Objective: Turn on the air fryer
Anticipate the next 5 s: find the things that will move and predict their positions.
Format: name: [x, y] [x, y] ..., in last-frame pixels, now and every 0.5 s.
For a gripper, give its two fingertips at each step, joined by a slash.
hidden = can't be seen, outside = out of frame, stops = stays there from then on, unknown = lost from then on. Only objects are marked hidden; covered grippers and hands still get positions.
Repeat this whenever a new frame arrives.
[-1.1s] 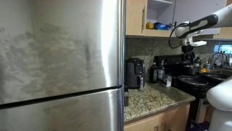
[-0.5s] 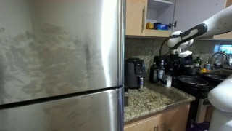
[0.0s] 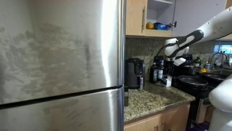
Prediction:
gripper: [171, 75]/[166, 78] [160, 78]/[157, 82] [154, 78]/[152, 81] [149, 76]/[146, 79] [144, 77]/[140, 79] [142, 73]/[139, 75] [140, 71]/[137, 74] [143, 71]/[138, 73] [143, 70]/[138, 72] [143, 69]/[139, 71] [147, 75]/[142, 77]

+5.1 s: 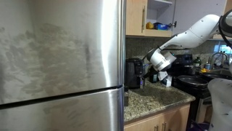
gripper: [147, 76]/[143, 79] [145, 74]/[141, 78] [143, 73]/[138, 77] [142, 67]/[137, 69] [143, 71]/[138, 73] [143, 73]/[138, 75] [143, 72]/[137, 75] [141, 73]/[136, 76] [140, 73]/[135, 76] [138, 73]/[133, 76] [139, 76]/[134, 80]

